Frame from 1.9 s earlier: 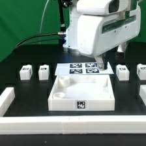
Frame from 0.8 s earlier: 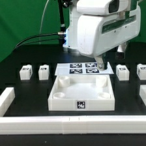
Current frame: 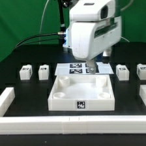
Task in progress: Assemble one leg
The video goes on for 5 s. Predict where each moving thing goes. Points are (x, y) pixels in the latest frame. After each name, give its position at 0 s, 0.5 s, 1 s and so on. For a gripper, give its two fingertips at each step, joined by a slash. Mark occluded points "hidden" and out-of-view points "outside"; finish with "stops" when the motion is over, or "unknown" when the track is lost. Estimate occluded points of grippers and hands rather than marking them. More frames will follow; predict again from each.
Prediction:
white square tabletop: (82, 93) (82, 93) (82, 93) (82, 93) (82, 92) (81, 91) (82, 91) (90, 94) (101, 98) (110, 101) (114, 102)
gripper: (95, 72)/(106, 64) (81, 73)/(87, 65) (80, 74)/(84, 65) (79, 79)/(80, 69) (79, 82)/(80, 72) (79, 79)/(79, 75) (79, 78)/(79, 77) (82, 79)/(82, 78) (96, 84)/(96, 83) (98, 84)/(98, 83) (105, 88)/(104, 87)

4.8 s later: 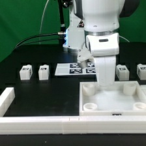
gripper: (102, 86)/(102, 85) (105, 88)/(105, 87) (105, 92)/(103, 83) (106, 87)/(105, 77) (105, 73)/(106, 65) (100, 73)/(109, 66) (99, 69)/(119, 64) (123, 62)/(145, 59) (136, 63)/outside (131, 61)/outside (133, 63)/outside

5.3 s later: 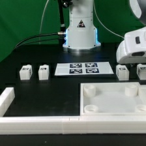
white table leg with tags: (143, 72) (143, 72) (143, 72) (144, 72) (144, 72) (143, 66) (141, 63) (139, 60) (133, 54) (132, 55) (137, 60)
gripper: (136, 66)/outside (135, 70)/outside (136, 72)/outside (136, 75)/outside (141, 75)/outside (138, 69)/outside (135, 60)/(144, 59) (136, 62)/outside (126, 51)/(137, 49) (126, 50)/(138, 49) (132, 52)/(144, 49)

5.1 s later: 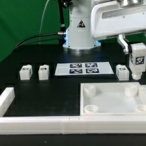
white table leg with tags: (138, 61) (136, 62) (134, 64) (137, 68) (145, 76) (145, 80) (144, 83) (145, 86) (144, 90) (143, 94) (143, 94)
gripper: (132, 53)/(144, 51) (127, 51)/(140, 50) (126, 51)/(140, 50) (133, 59)/(145, 58) (142, 65)/outside (142, 70)/outside (140, 72)/outside (141, 76)/outside (139, 80)/outside (138, 84)/outside (138, 85)/outside

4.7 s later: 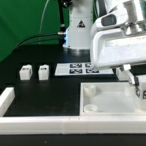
gripper: (138, 85)/outside (138, 85)/outside (128, 86)/outside (129, 82)/outside (129, 82)/outside (135, 78)/outside (136, 81)/outside (130, 84)/outside (126, 87)/outside (133, 86)/outside (135, 85)/outside

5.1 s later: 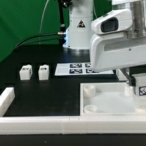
gripper: (135, 85)/outside (134, 84)/outside (137, 84)/outside (136, 82)/outside (134, 84)/outside (130, 90)/outside (130, 91)/outside (138, 89)/outside (138, 89)/outside (136, 88)/outside (137, 88)/outside

